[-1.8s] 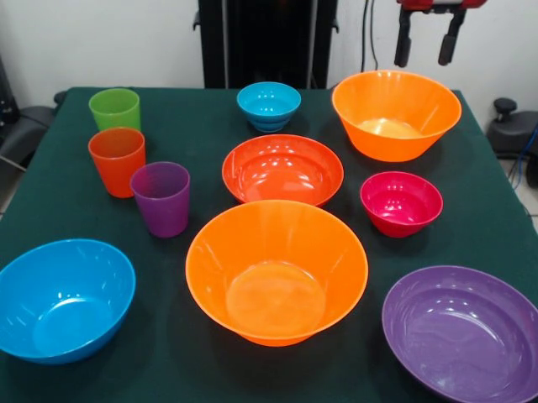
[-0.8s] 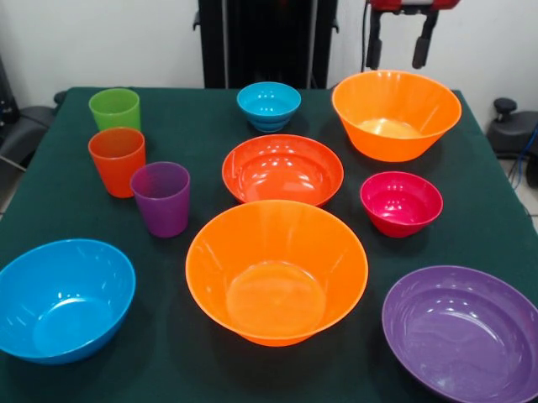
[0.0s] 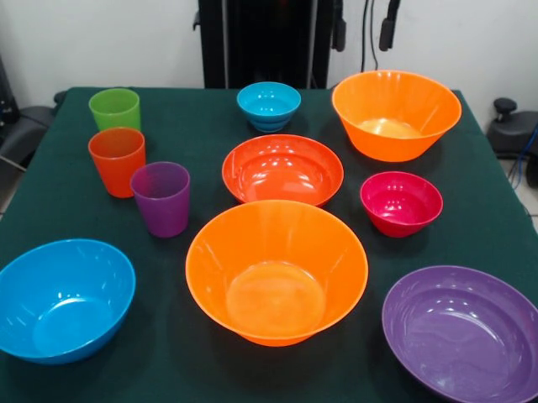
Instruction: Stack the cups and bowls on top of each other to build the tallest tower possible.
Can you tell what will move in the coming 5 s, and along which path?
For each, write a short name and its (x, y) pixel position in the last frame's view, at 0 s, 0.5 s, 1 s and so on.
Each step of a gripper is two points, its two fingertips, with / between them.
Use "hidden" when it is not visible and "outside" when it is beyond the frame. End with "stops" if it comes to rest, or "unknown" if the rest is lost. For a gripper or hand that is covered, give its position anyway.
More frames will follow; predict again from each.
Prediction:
gripper: (383, 49)/(349, 49) (379, 44)/(346, 44) (369, 47)/(336, 48) (358, 62)/(326, 62) (349, 76)/(318, 76) (322, 90)/(292, 90) (309, 97)/(280, 97) (312, 103)/(283, 103) (302, 103)/(274, 103) (290, 107)/(262, 107) (296, 110)/(269, 110)

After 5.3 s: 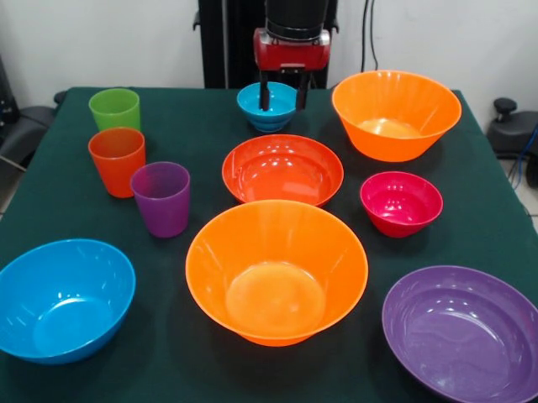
gripper: (299, 109)/(273, 109) (309, 100)/(284, 101) (325, 98)/(301, 99) (326, 101)/(302, 101) (318, 101)/(295, 99) (314, 103)/(291, 100) (307, 103)/(283, 100) (307, 103)/(283, 101) (307, 105)/(284, 103) (307, 105)/(284, 103) (297, 106)/(297, 106)

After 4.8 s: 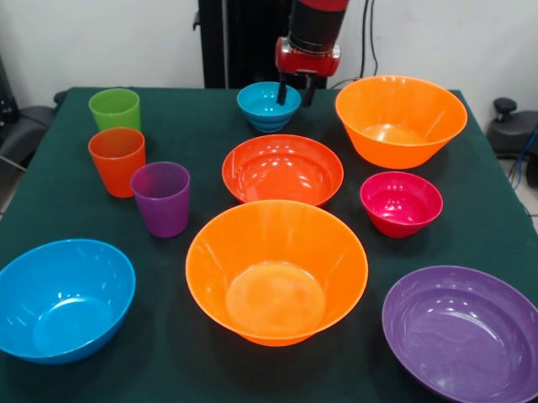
small light blue bowl: (269, 106) (266, 106) (269, 108) (281, 94) (291, 59) (289, 35) (293, 28) (302, 37) (291, 58) (245, 85) (176, 102)
gripper: (307, 106)/(286, 104) (297, 106)/(297, 106) (297, 106)/(297, 106) (313, 96)/(313, 96) (329, 54)/(329, 54) (330, 18)/(330, 18) (338, 9)/(338, 9) (354, 15)/(354, 15) (353, 36)/(353, 36) (315, 67)/(315, 67) (228, 91)/(228, 91)

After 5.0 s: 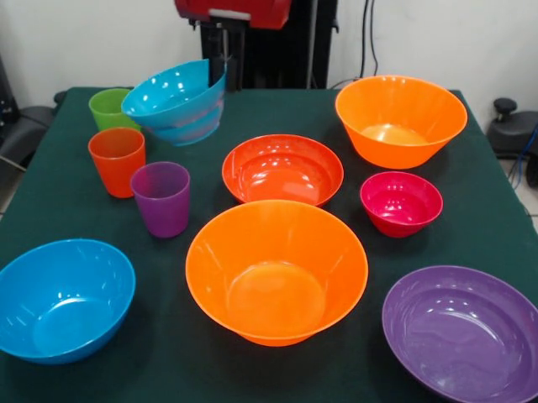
small light blue bowl: (176, 102) (158, 126) (164, 140) (159, 151) (131, 160) (129, 164) (136, 160) (145, 156) (162, 149) (162, 140) (162, 141)
gripper: (228, 91)/(228, 91) (207, 115)/(207, 115) (227, 136)/(227, 136) (213, 144)/(213, 144) (184, 153)/(184, 153) (183, 160)/(183, 160) (184, 155)/(184, 155) (194, 153)/(194, 153) (208, 146)/(208, 146) (212, 135)/(212, 135) (203, 137)/(203, 137)

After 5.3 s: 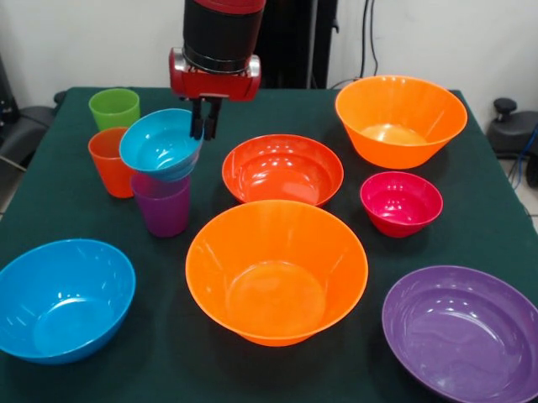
small light blue bowl: (162, 144) (163, 147) (165, 148) (166, 149) (166, 152) (166, 152) (162, 157) (156, 162) (150, 165) (154, 166) (157, 165)
gripper: (206, 139)/(206, 139) (207, 141)/(207, 141) (209, 142)/(209, 142) (210, 145)/(210, 145) (211, 147)/(211, 147) (211, 147)/(211, 147) (206, 150)/(206, 150) (202, 161)/(202, 161) (195, 169)/(195, 169) (206, 177)/(175, 176) (205, 179)/(173, 178)

